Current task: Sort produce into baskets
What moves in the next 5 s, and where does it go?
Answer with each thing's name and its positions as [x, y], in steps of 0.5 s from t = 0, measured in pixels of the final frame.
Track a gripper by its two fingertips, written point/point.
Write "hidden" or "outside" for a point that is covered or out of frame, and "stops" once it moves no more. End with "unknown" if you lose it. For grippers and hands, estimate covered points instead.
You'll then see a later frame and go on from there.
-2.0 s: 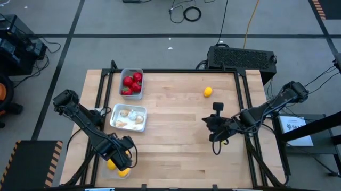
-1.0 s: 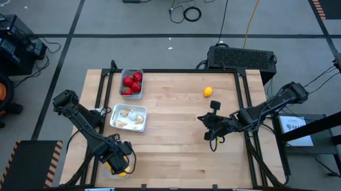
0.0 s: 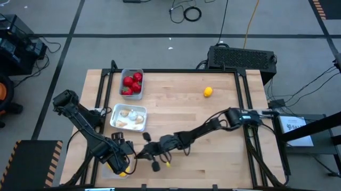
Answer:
robot's left gripper: [125, 147]/[125, 158] [125, 147]/[125, 158] [126, 147]/[126, 157] [126, 146]/[127, 156] [131, 140]/[132, 150] [134, 115]/[136, 125] [136, 105]/[142, 112] [134, 101]/[142, 107] [137, 103]/[143, 110] stops
robot's right gripper: [135, 158]/[135, 158] [126, 151]/[126, 151] [126, 151]/[126, 151] [129, 149]/[129, 149] [164, 137]/[164, 137] [201, 99]/[201, 99] [204, 90]/[211, 87] [202, 89]/[213, 87] [201, 94]/[212, 90] [200, 95]/[205, 93] [166, 121]/[168, 115]

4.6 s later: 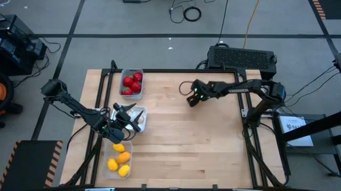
yellow lemon: hidden [153, 141] [138, 147] [127, 149] stops
robot's left gripper: [137, 104]/[144, 111] [137, 103]/[143, 110] [134, 99]/[142, 104] [135, 100]/[143, 106] [135, 100]/[143, 106] [136, 101]/[143, 107] [141, 103]/[147, 110] [147, 94]/[151, 102] [135, 93]/[138, 102] [137, 100]/[139, 109] [138, 104]/[140, 111]
robot's right gripper: [194, 99]/[199, 96] [163, 128]/[164, 122] [135, 155]/[134, 147] [124, 159]/[123, 149] [121, 151]/[121, 139] [133, 154]/[133, 143] [152, 143]/[150, 132] [169, 112]/[169, 103] [188, 101]/[188, 95] [198, 103]/[199, 97] [205, 107]/[206, 103]

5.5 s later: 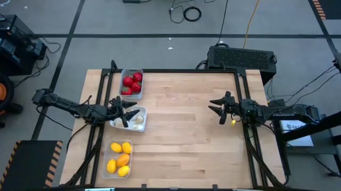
robot's right gripper: [208, 106]/[209, 102] [211, 105]/[212, 100] [213, 108]/[214, 103] [213, 114]/[212, 109] stops

